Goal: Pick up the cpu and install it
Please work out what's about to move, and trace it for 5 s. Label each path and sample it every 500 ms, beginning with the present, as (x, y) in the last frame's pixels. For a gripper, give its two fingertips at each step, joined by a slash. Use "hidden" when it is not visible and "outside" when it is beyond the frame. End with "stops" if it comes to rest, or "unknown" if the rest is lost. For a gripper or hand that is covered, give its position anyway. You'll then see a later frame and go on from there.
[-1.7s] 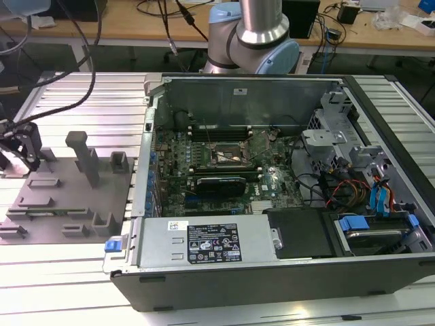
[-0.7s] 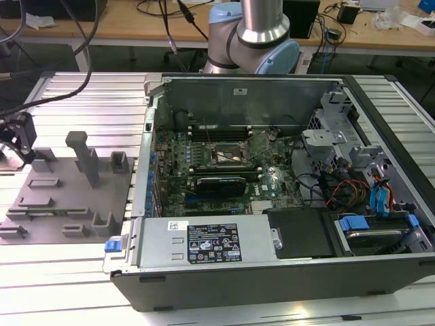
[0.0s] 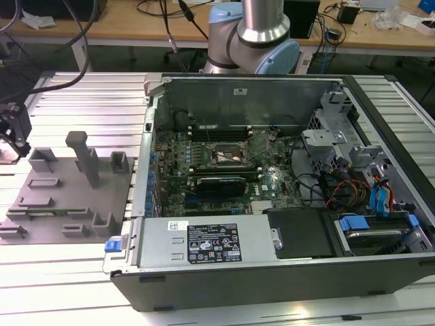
square silver CPU: (2, 153) (1, 150) (0, 147) (0, 144) (0, 140) (0, 137) (0, 132) hidden hidden hidden hidden
gripper: (29, 157)/(2, 157) (26, 154)/outside (24, 151)/outside (23, 148)/outside (20, 145)/outside (17, 141)/outside (13, 135)/outside (8, 128)/outside (3, 121)/outside outside outside

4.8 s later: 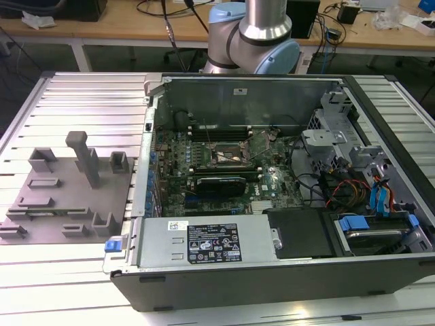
gripper: outside outside outside outside outside outside outside (6, 92)/outside (11, 92)/outside (18, 92)/outside (26, 91)/outside

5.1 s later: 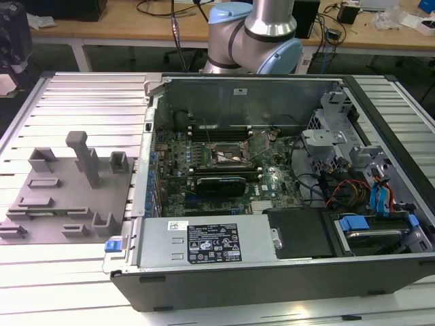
square silver CPU: (0, 85) (6, 85) (13, 85) (20, 85) (29, 85) (39, 85) (49, 85) (58, 85) (67, 85) (76, 85) (88, 85)
gripper: (28, 91)/outside (35, 91)/(2, 91) (41, 91)/(8, 91) (48, 91)/(15, 91) (55, 91)/(22, 91) (64, 91)/(31, 91) (75, 91)/(42, 91) (83, 91)/(51, 91) (90, 91)/(57, 91) (99, 91)/(67, 91) (111, 91)/(79, 91)

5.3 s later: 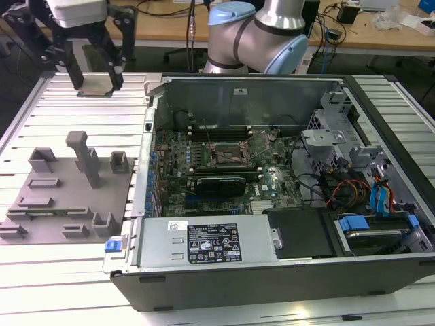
square silver CPU: (97, 85) (109, 85) (122, 85) (133, 85) (145, 85) (166, 85) (189, 85) (213, 85) (225, 85) (235, 86) (235, 90)
gripper: (118, 91)/(86, 91) (131, 91)/(99, 91) (143, 90)/(111, 90) (154, 90)/(123, 90) (165, 90)/(134, 90) (181, 90)/(150, 90) (201, 90)/(170, 90) (221, 90)/(191, 90) (246, 89)/(215, 89) (250, 89)/(220, 89) (250, 92)/(220, 92)

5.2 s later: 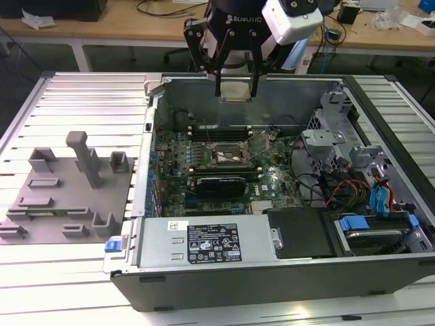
square silver CPU: (235, 92) (235, 94) (236, 96) (236, 99) (237, 101) (236, 106) (235, 111) (234, 116) (233, 118) (232, 121) (232, 123)
gripper: (250, 95)/(220, 95) (250, 98)/(222, 98) (251, 99)/(222, 99) (250, 101)/(223, 101) (249, 105)/(223, 105) (249, 111)/(223, 111) (248, 115)/(222, 115) (247, 118)/(222, 118) (246, 119)/(221, 119) (245, 122)/(221, 122) (244, 125)/(220, 125)

